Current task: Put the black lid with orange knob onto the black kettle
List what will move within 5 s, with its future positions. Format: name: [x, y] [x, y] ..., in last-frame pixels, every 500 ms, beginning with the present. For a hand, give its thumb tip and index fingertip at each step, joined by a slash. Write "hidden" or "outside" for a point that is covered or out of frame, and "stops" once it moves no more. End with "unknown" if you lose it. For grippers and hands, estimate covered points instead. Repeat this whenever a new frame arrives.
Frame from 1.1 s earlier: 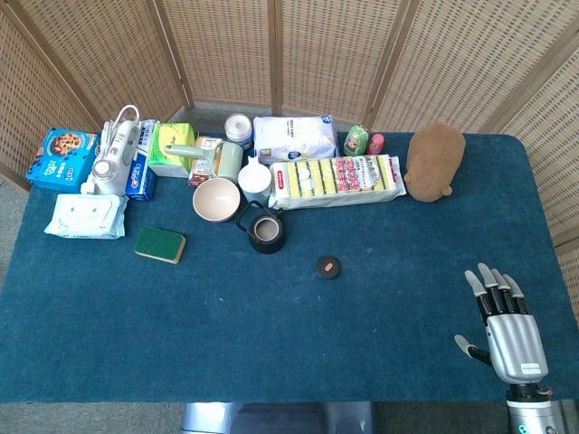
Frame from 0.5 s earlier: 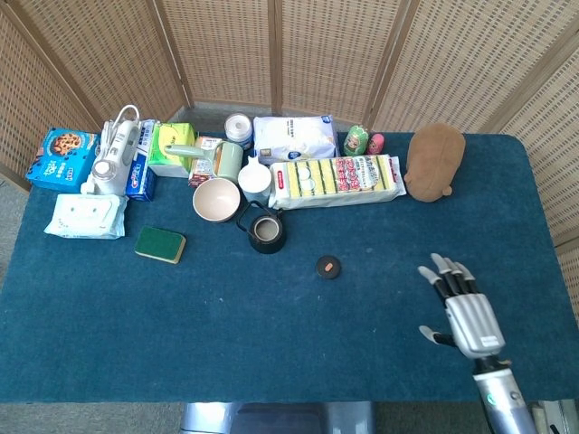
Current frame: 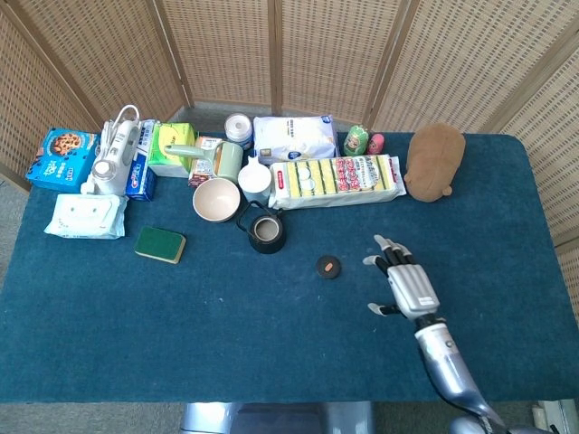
black lid with orange knob: [328, 267] [328, 267] [328, 267] [328, 267] [328, 267] [325, 269] [315, 268] [298, 253] [288, 237] [276, 230] [271, 227]
silver five-fingered robot hand: [369, 306]/[365, 262] [349, 293]/[346, 252] [338, 288]/[337, 251] [331, 285]/[330, 252] [331, 281]/[331, 253] [327, 282]/[328, 255] [318, 280]/[317, 253] [301, 267]/[299, 238] [291, 251]/[290, 222] [279, 243]/[279, 216] [274, 241]/[275, 214]

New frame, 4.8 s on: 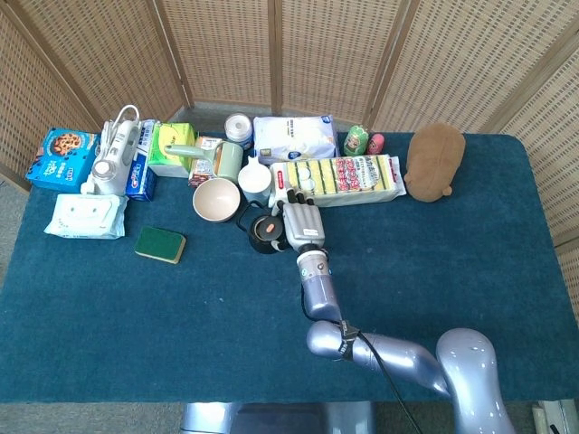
silver five-fingered robot hand: [273, 241]/[274, 214] [274, 240]/[276, 213] [272, 240]/[275, 213] [269, 240]/[272, 214] [266, 243]/[267, 198] [272, 235]/[277, 182] [273, 234]/[278, 181] [275, 234]/[282, 183] [269, 235]/[274, 181] [301, 238]/[313, 184] [384, 251]/[398, 195]

